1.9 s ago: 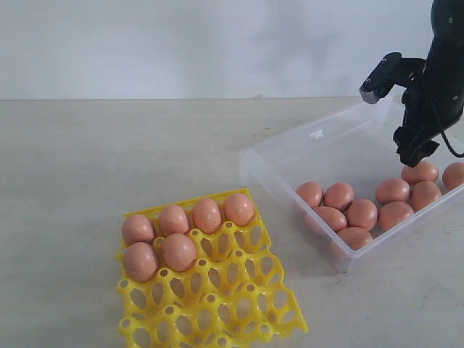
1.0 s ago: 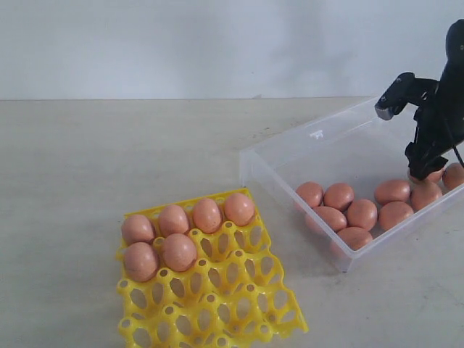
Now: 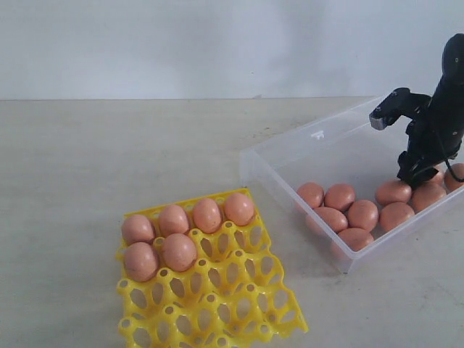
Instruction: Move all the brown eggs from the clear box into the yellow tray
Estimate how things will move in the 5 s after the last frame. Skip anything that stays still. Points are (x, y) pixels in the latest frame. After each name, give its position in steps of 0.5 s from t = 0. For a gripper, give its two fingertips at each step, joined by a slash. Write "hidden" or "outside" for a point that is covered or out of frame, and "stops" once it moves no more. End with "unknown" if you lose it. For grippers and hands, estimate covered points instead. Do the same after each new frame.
brown egg: (427, 174) (422, 174) (417, 173) (413, 174) (410, 176) (410, 176) hidden (225, 182) (209, 226) (205, 235) (206, 233)
robot's right gripper: (407, 185)/(423, 167) (385, 163)/(400, 155) (382, 162)/(401, 152) (384, 170)/(405, 161) (391, 181)/(412, 172) (376, 146)/(399, 142) outside (222, 151)/(246, 151) (184, 244)/(208, 236) (196, 235)/(221, 227) (189, 235)/(213, 223)

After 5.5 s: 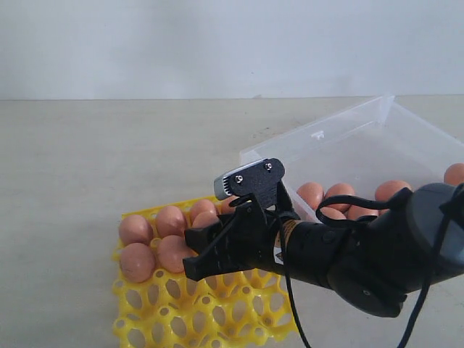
brown egg: (206, 231) (205, 233) (203, 243) (203, 244) (209, 246) stops
robot's right gripper: (190, 237)/(214, 224) (188, 241)/(213, 227) (183, 254)/(211, 234) (182, 259)/(213, 235) (186, 201)/(201, 189) (235, 248)/(236, 248) (202, 267)/(203, 267) (199, 285)/(199, 285) (195, 268)/(196, 268) (209, 257)/(210, 257) (222, 160)/(222, 160)

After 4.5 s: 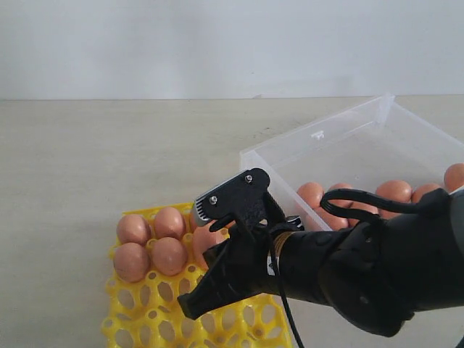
brown egg: (394, 193) (394, 193) (394, 193) (394, 193) (393, 193) (392, 194) (389, 189) (378, 156) (368, 124) hidden (252, 41)
robot's right gripper: (209, 257)/(210, 257) (222, 160)/(222, 160) (372, 104)/(372, 104) (337, 166)/(359, 159) (379, 168)/(404, 155) (394, 177)/(413, 158) (384, 203)/(391, 182) (389, 210)/(396, 190) (379, 192)/(392, 175) (379, 32)/(410, 33) outside

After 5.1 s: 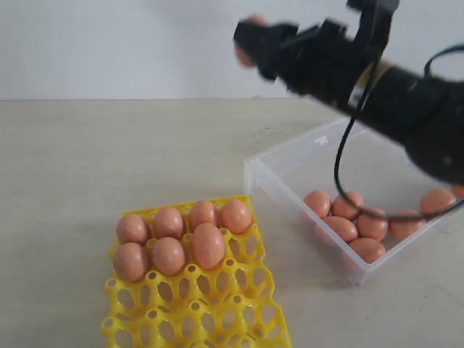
brown egg: (252, 41) (210, 199) (227, 216) (243, 233) (244, 244) stops
robot's right gripper: (238, 39)/(262, 43) (195, 199)/(223, 193) (224, 218)/(251, 214) (228, 232)/(255, 227) (229, 240)/(256, 235) (220, 237)/(252, 225) (424, 61)/(437, 60) (382, 113)/(388, 110) outside (389, 21)/(389, 21) (327, 124)/(327, 124)

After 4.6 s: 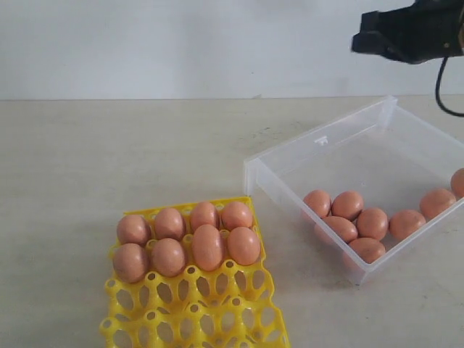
robot's right gripper: (353, 43)/(354, 43) (325, 142)/(326, 142) (306, 168)/(338, 171) outside outside outside (356, 86)/(356, 86) outside outside outside (400, 38)/(401, 38)

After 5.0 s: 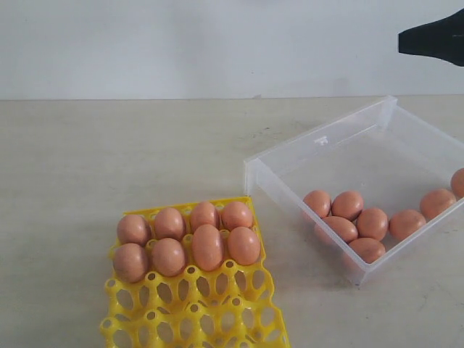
robot's right gripper: (400, 38)/(401, 38) (378, 99)/(378, 99) outside outside (452, 68)/(453, 68) outside outside outside (420, 171)/(420, 171) (379, 200)/(379, 200) (345, 186)/(378, 190)

